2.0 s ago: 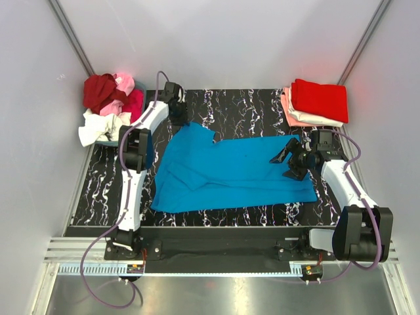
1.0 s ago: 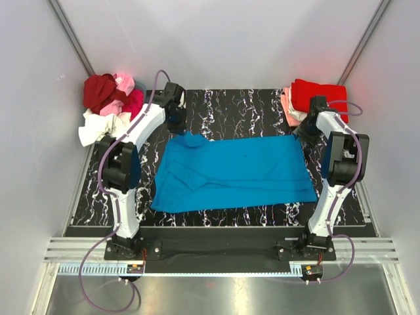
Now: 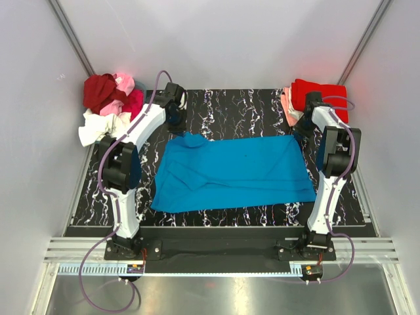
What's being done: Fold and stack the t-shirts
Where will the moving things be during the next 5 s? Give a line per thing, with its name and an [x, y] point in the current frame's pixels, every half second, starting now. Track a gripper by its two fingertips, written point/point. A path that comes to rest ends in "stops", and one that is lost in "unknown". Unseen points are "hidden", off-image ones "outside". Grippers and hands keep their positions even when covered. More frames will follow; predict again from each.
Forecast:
blue t-shirt: [229, 173] [228, 173] [231, 175] [232, 182] [233, 184] [233, 183] [233, 182] [232, 180] [238, 177] stops
robot's left gripper: [183, 135]/[183, 135] [178, 133]/[178, 133] [174, 145]/[174, 145] [169, 167]/[169, 167] [157, 187]/[177, 185] [165, 201]/[183, 196] [172, 183]/[189, 178] [206, 127]/[221, 125] [200, 116]/[219, 116] [204, 159]/[223, 158] [218, 142]/[235, 140]
robot's right gripper: [296, 138]/[296, 138] [298, 137]/[298, 137] [301, 143]/[301, 143] [306, 155]/[306, 155] [308, 156]/[324, 171] [277, 160]/[292, 172] [265, 174]/[276, 184] [230, 213]/[244, 222] [233, 171]/[255, 177] [243, 165]/[264, 170] [250, 176]/[270, 183]

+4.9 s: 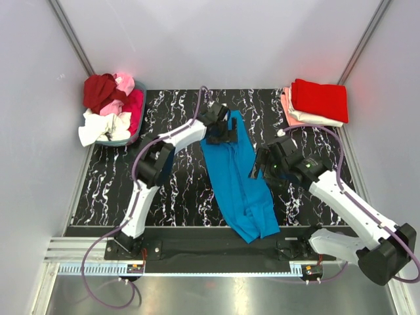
blue t-shirt: [238, 177] [225, 162] [217, 153] [214, 153] [214, 153] [211, 158] [212, 163] stops
robot's left gripper: [219, 144]/[237, 142] [199, 123]/[216, 119] [197, 121]/[215, 118] [175, 148]/[196, 146] [168, 173]/[188, 170] [171, 197]/[192, 194] [177, 222]/[197, 220] [180, 225]/[196, 222] [182, 225]/[198, 221] stops
robot's right gripper: [249, 176]/[270, 183] [248, 176]/[269, 182] [247, 176]/[267, 181] [251, 193]/[261, 196] [253, 199]/[253, 199] [237, 212]/[237, 212] [243, 213]/[259, 218] [244, 216]/[255, 220] [241, 217]/[251, 219] [242, 218]/[247, 219] [243, 219]/[243, 219]

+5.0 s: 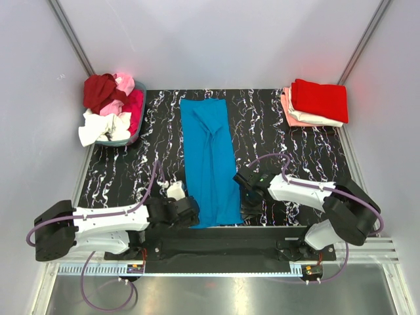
blue t-shirt: [211, 163] [211, 163] [213, 167] [211, 167] [210, 156] [210, 150] stops
robot's left gripper: [185, 223]/[198, 220] [191, 221]/[200, 219] [198, 223]/[198, 223] [202, 221]/[202, 221] [196, 181]/[196, 181] [192, 168]/[192, 168] [192, 161]/[192, 161] [185, 159]/[197, 158] [178, 150]/[190, 149] [192, 169]/[199, 169] [191, 157]/[198, 157]
robot's right gripper: [243, 219]/[243, 219] [242, 218]/[242, 218] [245, 222]/[245, 222] [244, 221]/[244, 221] [238, 174]/[238, 174] [239, 156]/[239, 156] [237, 150]/[237, 150] [227, 144]/[241, 145] [239, 139]/[249, 141] [235, 154]/[240, 155] [230, 146]/[234, 147]

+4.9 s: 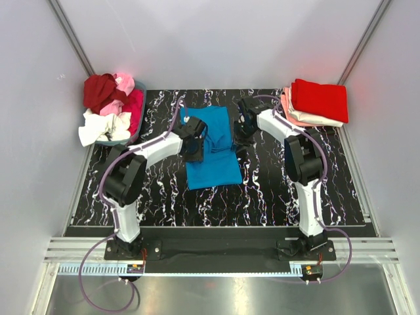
blue t-shirt: [210, 149] [210, 148] [210, 148] [210, 148] [210, 148] [210, 149] [209, 159] [207, 162] [207, 163] [206, 164] [207, 168]
robot's left gripper: [193, 162]/[200, 162] [181, 138]/[193, 137] [174, 169]/[192, 165] [184, 188]/[200, 184] [189, 189]/[203, 185] [196, 187]/[196, 187] [190, 198]/[190, 198] [187, 204]/[187, 204] [187, 204]/[187, 204] [188, 205]/[188, 205] [191, 219]/[191, 219]
robot's right gripper: [232, 150]/[236, 151] [221, 130]/[230, 132] [233, 157]/[249, 161] [236, 178]/[246, 183] [236, 179]/[240, 180] [238, 179]/[238, 179] [231, 197]/[244, 201] [233, 207]/[243, 211] [222, 202]/[229, 206] [227, 203]/[228, 204] [231, 214]/[232, 215]

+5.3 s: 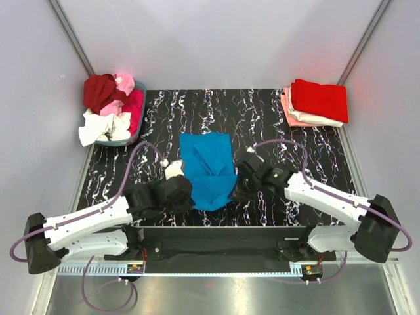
blue t-shirt: [208, 171] [208, 158] [208, 149] [209, 144] [208, 144] [207, 164] [207, 178] [207, 184] [207, 184] [222, 167] [253, 135]
robot's left gripper: [193, 203]/[193, 203] [185, 170]/[185, 170] [182, 136]/[183, 136] [173, 138]/[191, 133] [175, 150]/[191, 145] [189, 173]/[202, 170] [169, 188]/[188, 185] [155, 186]/[177, 183] [149, 189]/[170, 186] [142, 190]/[164, 188] [143, 176]/[165, 176]
robot's right gripper: [230, 198]/[231, 198] [232, 162]/[233, 163] [225, 131]/[226, 131] [229, 131]/[244, 138] [225, 144]/[232, 148] [226, 170]/[228, 171] [227, 184]/[247, 190] [229, 179]/[245, 185] [227, 176]/[235, 180] [233, 169]/[233, 169] [261, 120]/[261, 120]

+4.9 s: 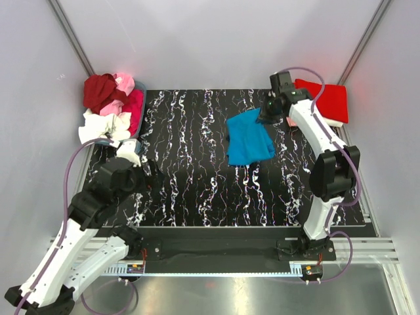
blue t-shirt: [249, 138] [274, 119] [290, 101] [304, 82] [304, 85] [305, 87] [308, 89] [314, 87] [315, 89] stops
robot's right gripper: [259, 122]/[259, 122] [285, 100]/[285, 100] [306, 79]/[306, 79] [317, 66]/[317, 66] [318, 70]/[318, 70] [325, 76]/[325, 76] [332, 80]/[332, 80] [337, 77]/[342, 80] [333, 82]/[349, 91] [348, 71]/[356, 84] [343, 85]/[344, 96]

